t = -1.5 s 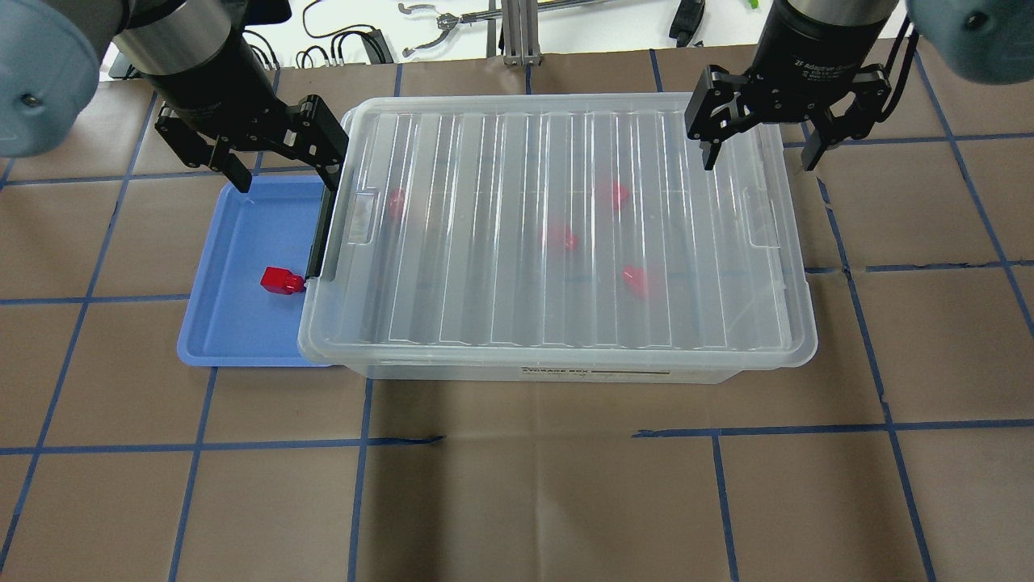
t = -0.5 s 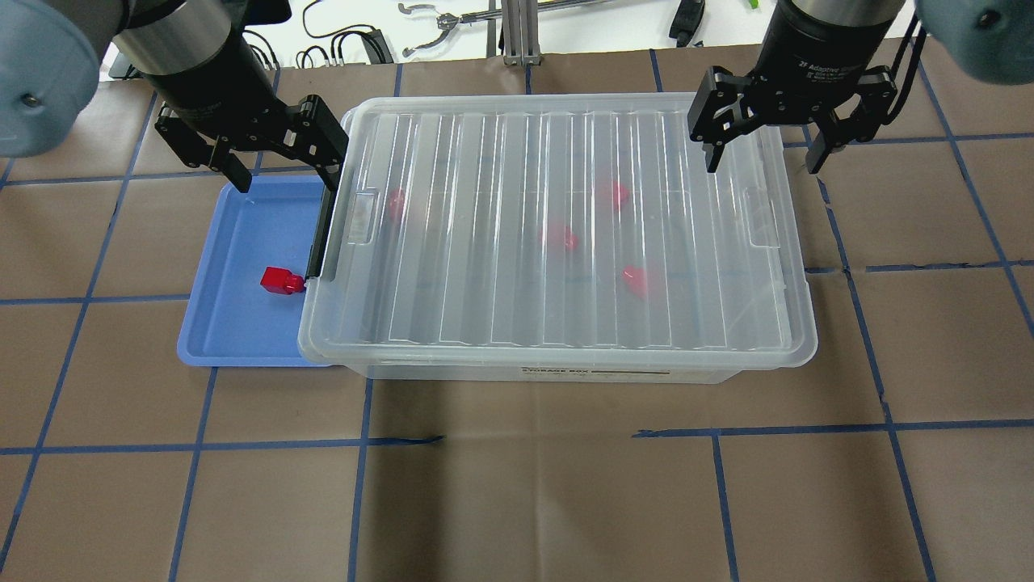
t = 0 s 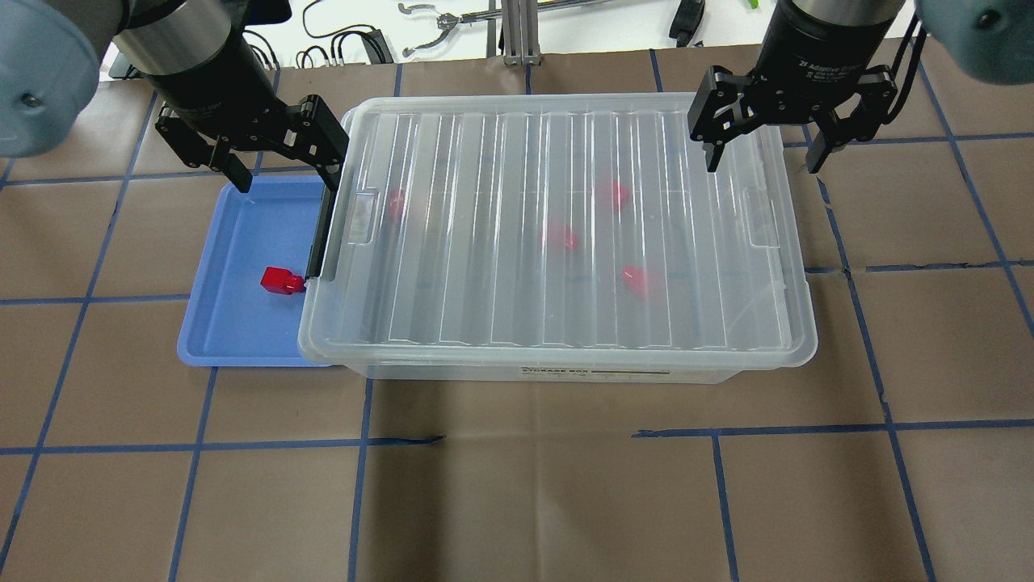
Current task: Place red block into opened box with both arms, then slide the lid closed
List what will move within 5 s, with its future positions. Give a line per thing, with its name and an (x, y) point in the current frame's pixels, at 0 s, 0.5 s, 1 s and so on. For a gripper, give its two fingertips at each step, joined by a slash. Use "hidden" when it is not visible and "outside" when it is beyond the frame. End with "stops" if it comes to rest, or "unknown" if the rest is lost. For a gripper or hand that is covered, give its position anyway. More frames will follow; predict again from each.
clear plastic lid: (561, 228) (561, 228) (561, 228) (561, 228) (561, 228) (561, 228) (571, 227) (604, 226) (650, 226) (698, 226) (713, 227)
robot's right gripper: (713, 165)/(805, 166) (722, 162)/(813, 164) (806, 177)/(893, 181) (796, 232)/(871, 240) (781, 243)/(853, 249) (781, 239)/(851, 241) (789, 233)/(857, 229) (818, 236)/(888, 224) (869, 238)/(941, 225) (920, 238)/(994, 224) (951, 237)/(1029, 225)

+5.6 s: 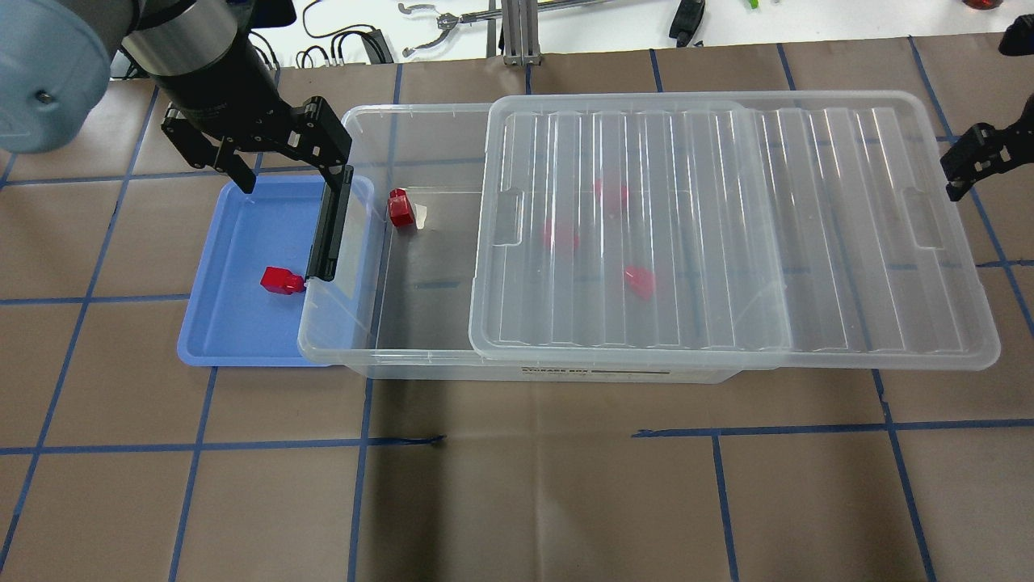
robot's left gripper: (256, 187)/(336, 185) (258, 189)/(338, 187) (260, 184)/(335, 197) (272, 199)/(319, 242) (248, 215)/(260, 274) (214, 214)/(207, 274) (237, 227)/(222, 284) (252, 244)/(238, 298) (275, 250)/(263, 301) (283, 256)/(273, 300) (286, 272)/(281, 291)
robot's right gripper: (954, 192)/outside (875, 134)/(970, 129) (762, 135)/(855, 132) (709, 144)/(800, 145) (692, 150)/(782, 151) stops

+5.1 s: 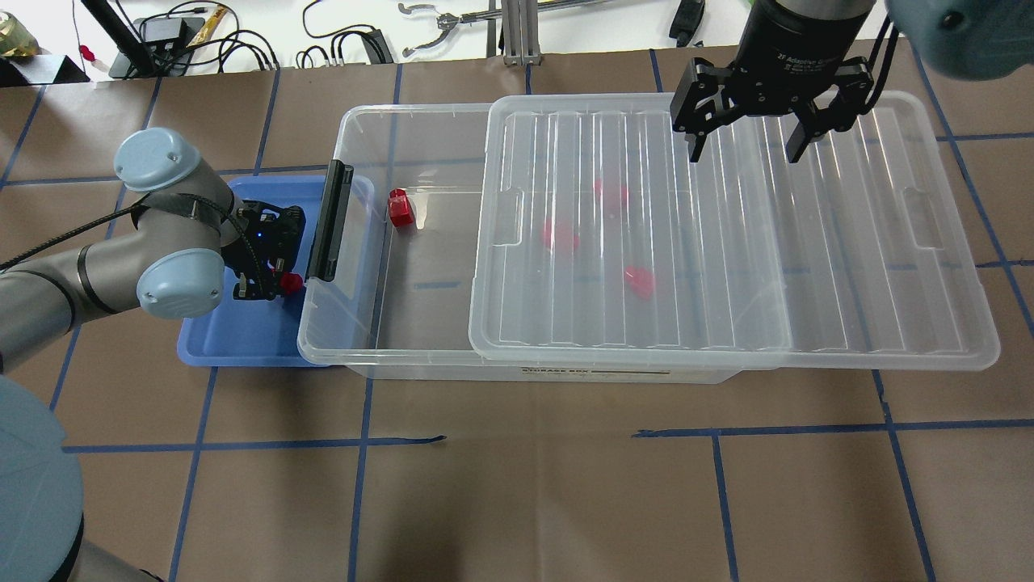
red block: (283, 281) (263, 267) (253, 257) (265, 257) (294, 255) (366, 246) (406, 255) (420, 278) (427, 290) stops
robot's left gripper: (285, 271)/(281, 290) (269, 258)/(264, 278) (250, 248)/(243, 272) (252, 249)/(245, 275) (294, 248)/(292, 273) (378, 234)/(377, 257) (406, 247)/(406, 269) (422, 269)/(421, 289) (425, 268)/(424, 298) (414, 216)/(413, 273) (384, 195)/(388, 255)

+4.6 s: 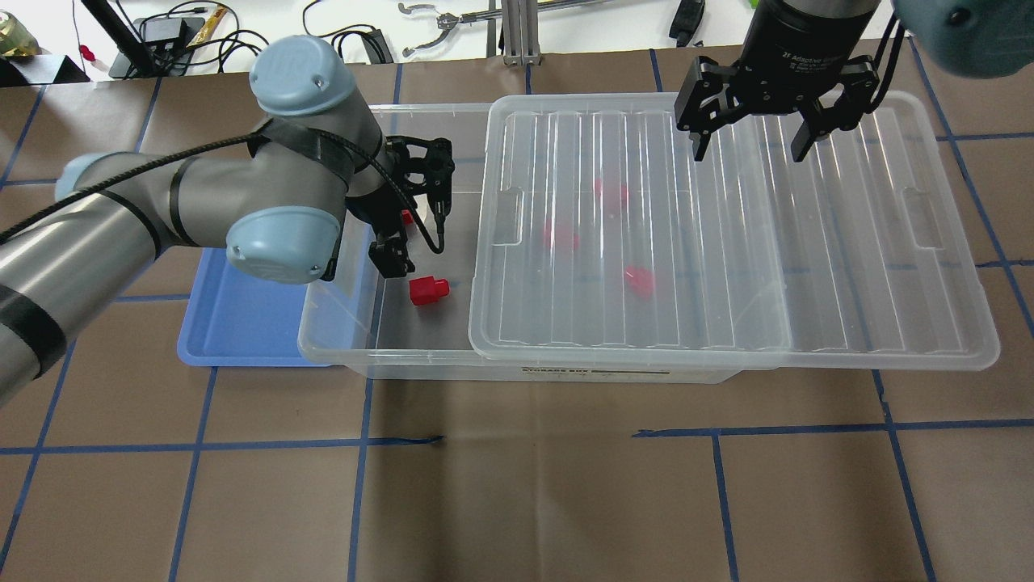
clear plastic lid: (722, 228) (722, 228) (722, 228) (722, 228) (722, 228) (722, 228) (722, 228) (720, 228) (707, 229) (686, 230) (671, 229)
robot's left gripper: (410, 210)/(408, 267) (377, 192)/(384, 253) (315, 172)/(360, 224) (266, 148)/(338, 176) (263, 156)/(345, 159) (267, 160)/(348, 161) stops
robot's right gripper: (700, 154)/(791, 156) (720, 147)/(811, 151) (830, 147)/(922, 152) (939, 147)/(1032, 150) (1005, 178)/outside (994, 215)/outside (983, 225)/outside (971, 228)/outside (954, 244)/(1030, 249) (927, 251)/(1002, 257) (911, 248)/(983, 254)

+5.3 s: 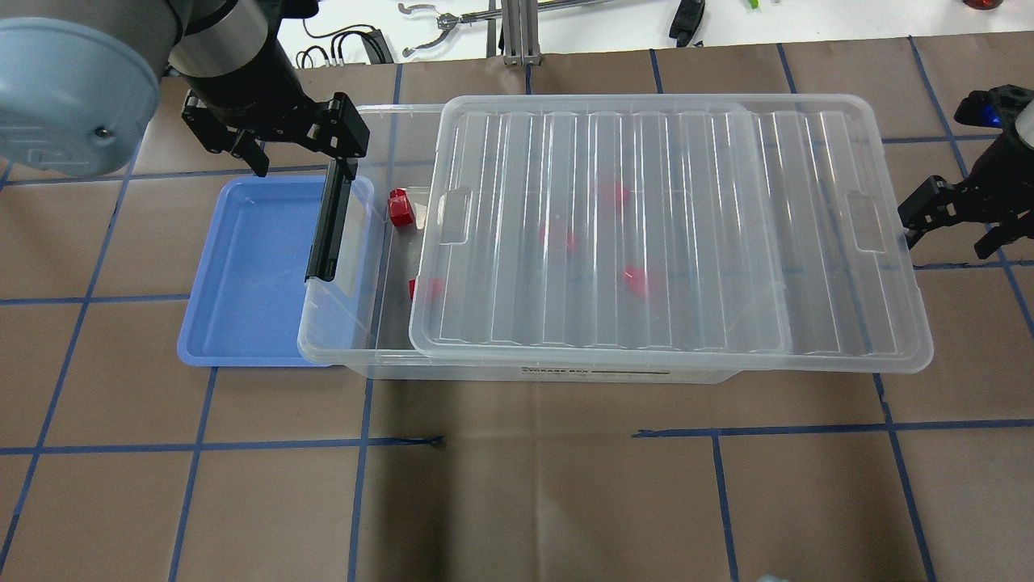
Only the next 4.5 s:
clear plastic lid: (666, 228) (641, 227) (626, 228) (606, 228) (585, 228) (563, 228) stops
robot's left gripper: (269, 169)/(350, 171) (263, 154)/(346, 156) (266, 155)/(349, 156) (289, 163)/(370, 160) (291, 168)/(371, 166) (276, 170)/(356, 170) (272, 167)/(353, 168) stops
robot's right gripper: (904, 245)/(975, 252) (879, 240)/(951, 247) (864, 246)/(935, 254) (844, 245)/(914, 255) (823, 248)/(892, 259) (800, 250)/(868, 260) (813, 227)/(885, 235) (789, 178)/(873, 183) (702, 168)/(792, 177) (702, 165)/(794, 172)

